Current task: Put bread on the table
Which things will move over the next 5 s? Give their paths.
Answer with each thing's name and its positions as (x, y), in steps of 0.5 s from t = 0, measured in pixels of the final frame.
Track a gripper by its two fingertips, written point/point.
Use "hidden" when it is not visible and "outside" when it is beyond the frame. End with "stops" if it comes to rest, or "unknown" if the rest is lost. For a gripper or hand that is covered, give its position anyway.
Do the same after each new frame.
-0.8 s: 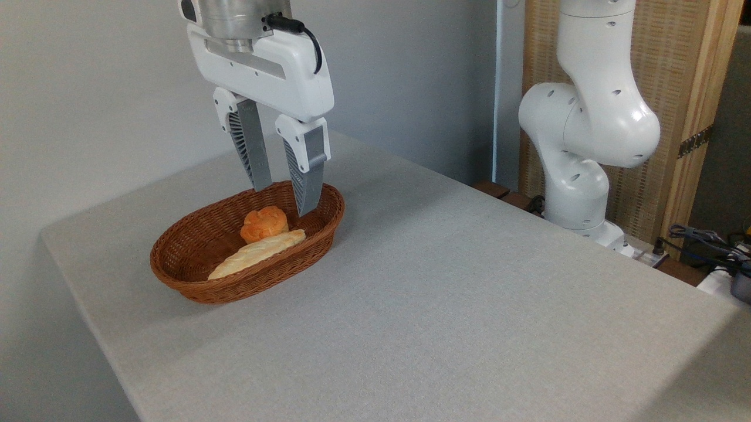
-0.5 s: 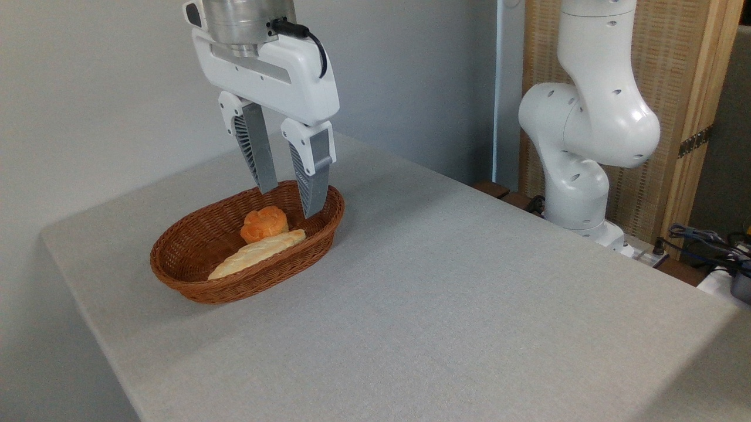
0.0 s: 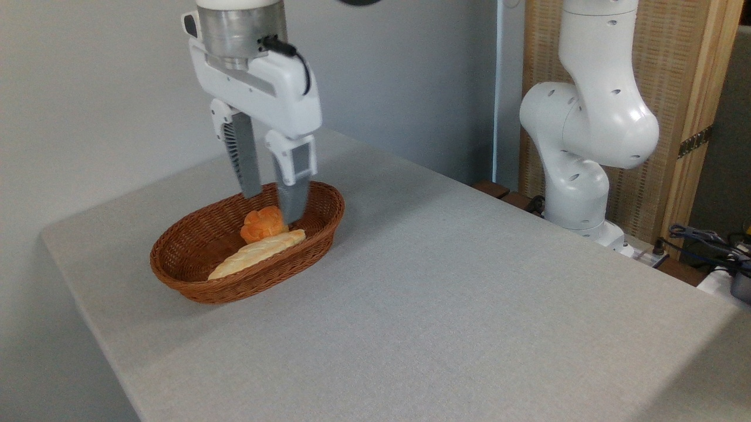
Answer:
round orange bread roll: (265, 227) (265, 227) (265, 229) (263, 229) (260, 232) (261, 241) (270, 260) (295, 300) (301, 316) (313, 340) (319, 355)
robot gripper: (251, 196)/(292, 223) (256, 204)/(277, 224) (260, 213)/(272, 232) (260, 217)/(269, 234) (257, 217)/(266, 231) (256, 224)/(268, 238) (262, 241)/(278, 256) (286, 282)/(305, 297) (290, 289)/(311, 307) (287, 265)/(317, 290) (282, 227)/(319, 256)

